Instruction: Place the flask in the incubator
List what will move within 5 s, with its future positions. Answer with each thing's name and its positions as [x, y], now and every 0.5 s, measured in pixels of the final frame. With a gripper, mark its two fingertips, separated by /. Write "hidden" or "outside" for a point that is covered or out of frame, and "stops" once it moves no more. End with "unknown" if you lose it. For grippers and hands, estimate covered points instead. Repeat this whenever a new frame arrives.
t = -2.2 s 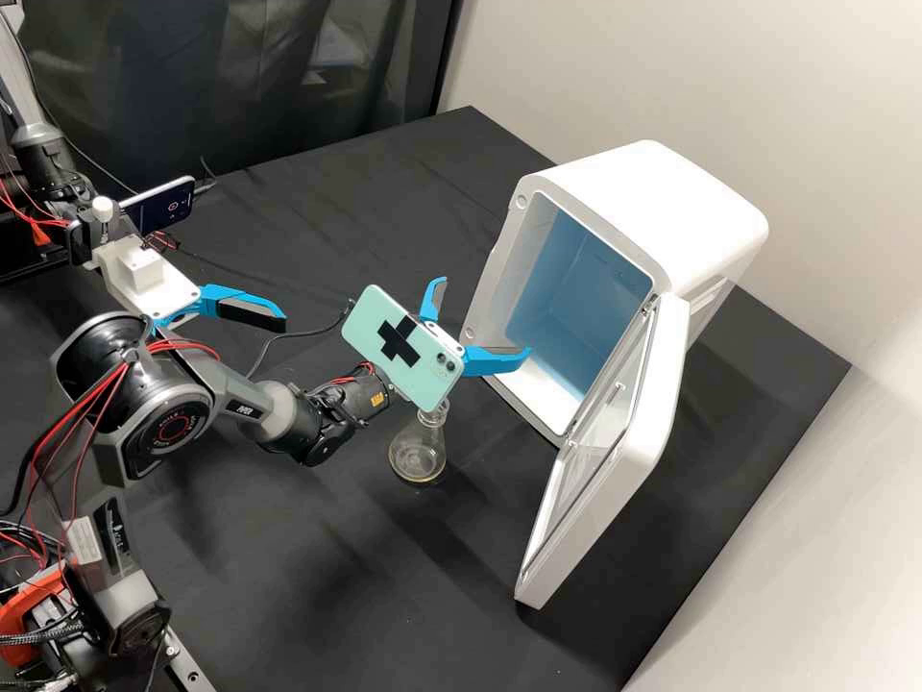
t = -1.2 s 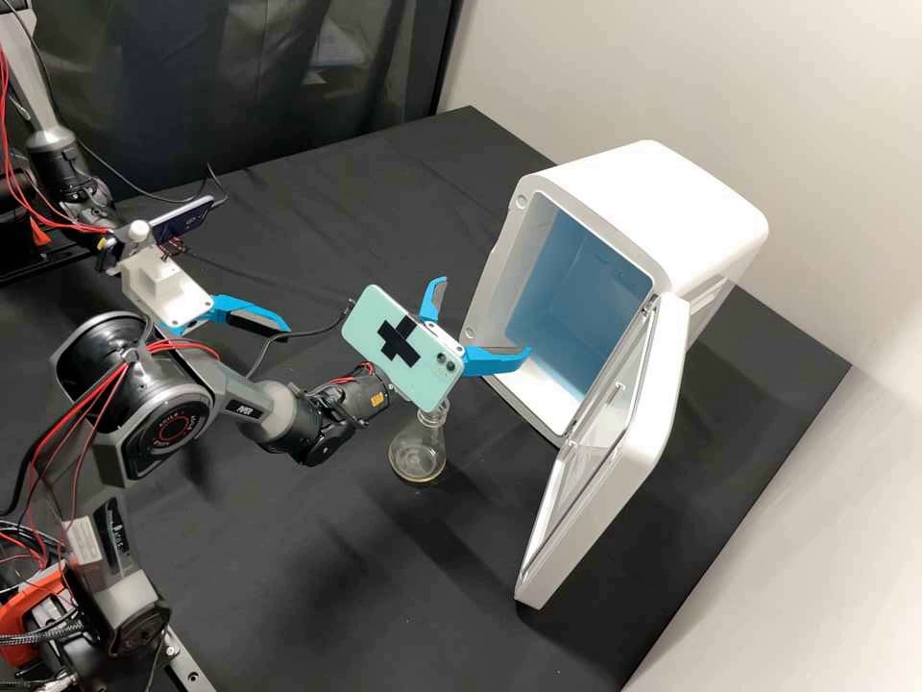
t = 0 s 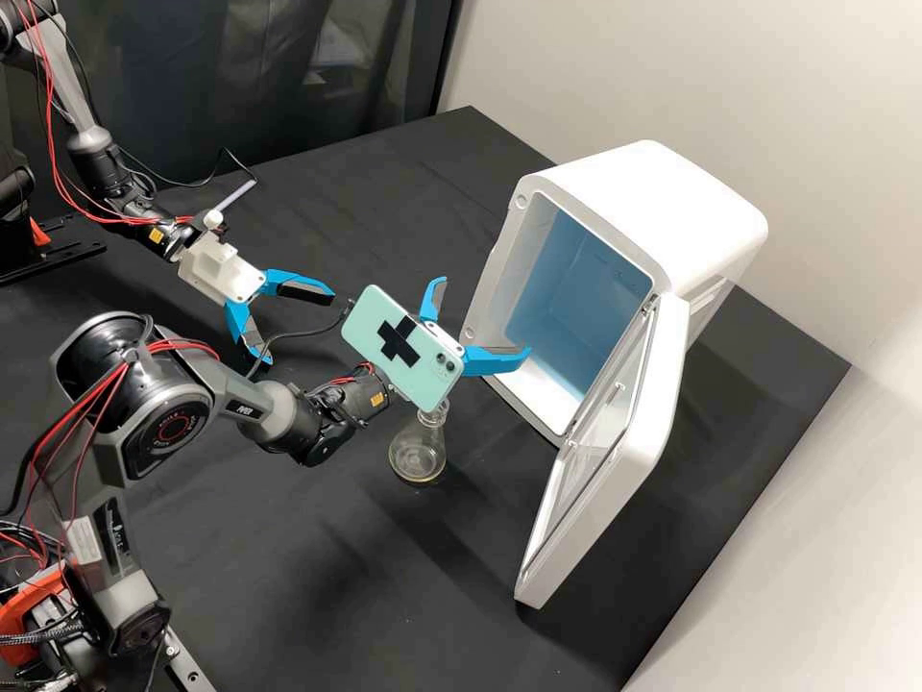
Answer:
clear glass conical flask: [421, 443] [421, 443] [421, 443] [421, 443] [421, 443] [421, 443] [420, 442] [421, 438] [444, 421] [467, 404] [499, 367]
robot's right gripper: [521, 353]/[459, 295] [502, 401]/[441, 340] [477, 439]/[420, 380] [474, 460]/[421, 404] [467, 450]/[429, 411] [463, 447]/[426, 408] [463, 448]/[426, 409] [463, 448]/[426, 409] [488, 447]/[453, 403] [509, 416]/[471, 370] [548, 371]/[511, 325]

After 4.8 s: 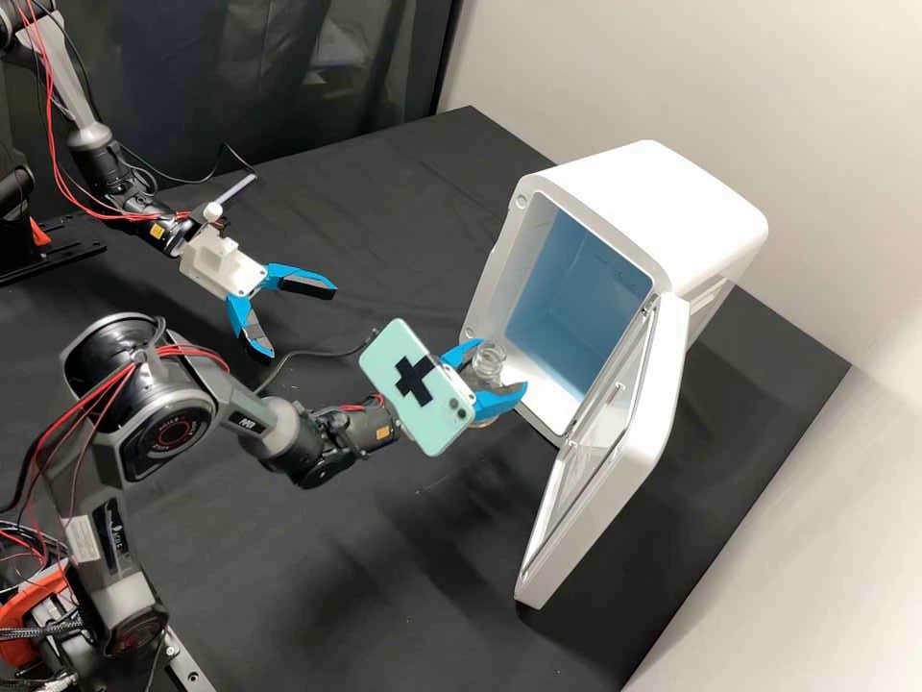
clear glass conical flask: [478, 395] [520, 339] [540, 310] [546, 295] [547, 292] [544, 300] [541, 315] [538, 331] [533, 332] [535, 337] [538, 342]
robot's right gripper: [526, 399]/[489, 351] [564, 349]/[528, 304] [586, 319]/[550, 279] [593, 302]/[558, 269] [593, 296]/[559, 267] [589, 305]/[555, 278] [563, 339]/[531, 309] [578, 357]/[548, 321] [575, 351]/[548, 308] [581, 351]/[551, 312] [580, 357]/[550, 320]

